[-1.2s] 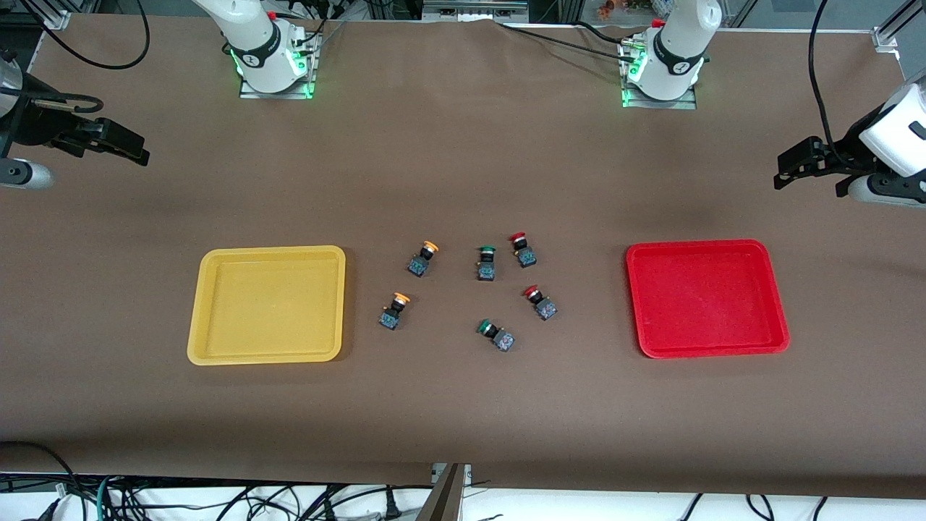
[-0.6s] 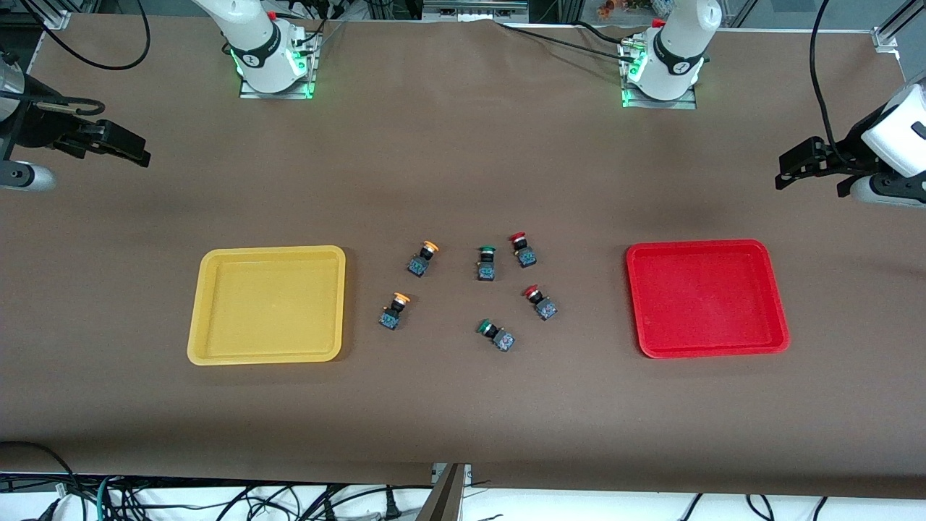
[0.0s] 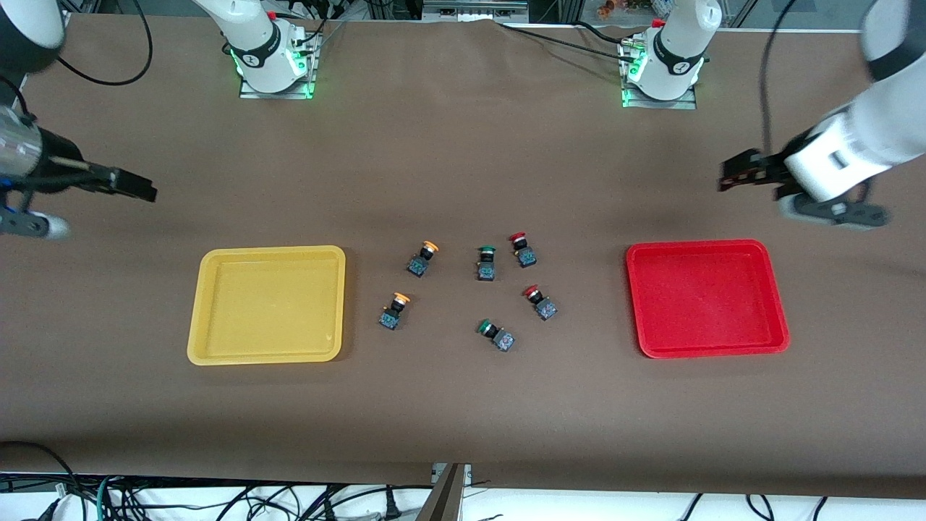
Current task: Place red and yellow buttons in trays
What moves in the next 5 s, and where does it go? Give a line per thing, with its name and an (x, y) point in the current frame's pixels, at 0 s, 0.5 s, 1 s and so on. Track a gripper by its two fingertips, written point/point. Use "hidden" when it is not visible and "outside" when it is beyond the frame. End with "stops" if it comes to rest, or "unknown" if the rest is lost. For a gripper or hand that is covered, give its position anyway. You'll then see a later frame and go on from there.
yellow push button: (422, 259) (422, 259) (422, 259) (422, 259) (422, 259) (412, 259) (296, 278) hidden hidden (246, 289) hidden
yellow push button: (394, 311) (394, 311) (394, 311) (394, 311) (394, 311) (394, 311) (394, 311) (394, 311) (394, 311) (391, 311) (360, 310)
red push button: (540, 302) (540, 302) (540, 302) (540, 302) (542, 306) (631, 308) (667, 294) hidden hidden (667, 292) hidden
red push button: (522, 249) (522, 249) (522, 249) (522, 249) (522, 249) (522, 249) (522, 249) (522, 249) (522, 249) (525, 249) (553, 254)
robot's left gripper: (726, 185)/(778, 194) (581, 245)/(624, 241) (541, 308)/(574, 293) (528, 310)/(558, 294) (535, 306)/(548, 300) (616, 313)/(629, 304) (666, 292)/(681, 287) (659, 291)/(685, 285) (593, 273)/(633, 267) (510, 250)/(547, 245) (507, 249)/(536, 244)
robot's right gripper: (96, 185)/(150, 194) (180, 266)/(226, 273) (297, 292)/(334, 310) (373, 268)/(406, 289) (404, 259)/(435, 279) (409, 264)/(423, 272) (288, 285)/(305, 290) (233, 294)/(251, 298) (282, 292)/(318, 306) (370, 292)/(401, 311) (380, 305)/(399, 316)

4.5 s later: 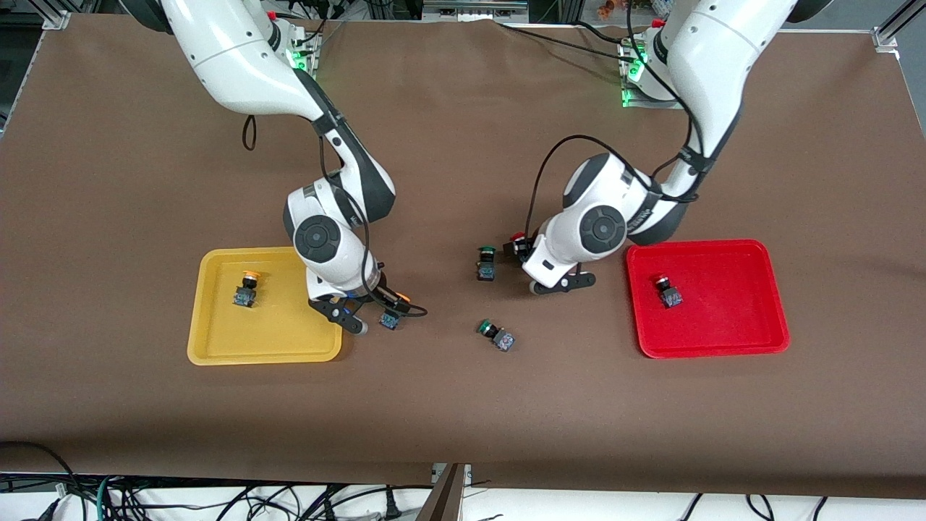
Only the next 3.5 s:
yellow push button: (394, 311) (363, 310) (332, 308) (300, 307) stops
red push button: (522, 249) (551, 254) (580, 258) (608, 263) (645, 286) (682, 310) (690, 316) (690, 316)
robot's left gripper: (513, 250)/(550, 244) (506, 250)/(538, 244) (513, 249)/(528, 245) (586, 261)/(602, 255) (702, 286)/(718, 283) (678, 308)/(705, 306) (704, 298)/(748, 297) (757, 215)/(815, 210)
robot's right gripper: (369, 291)/(400, 310) (379, 304)/(400, 316) (351, 315)/(367, 322) (291, 309)/(308, 312) (251, 299)/(291, 304) (132, 225)/(186, 226) (88, 176)/(148, 177) (65, 138)/(125, 139)

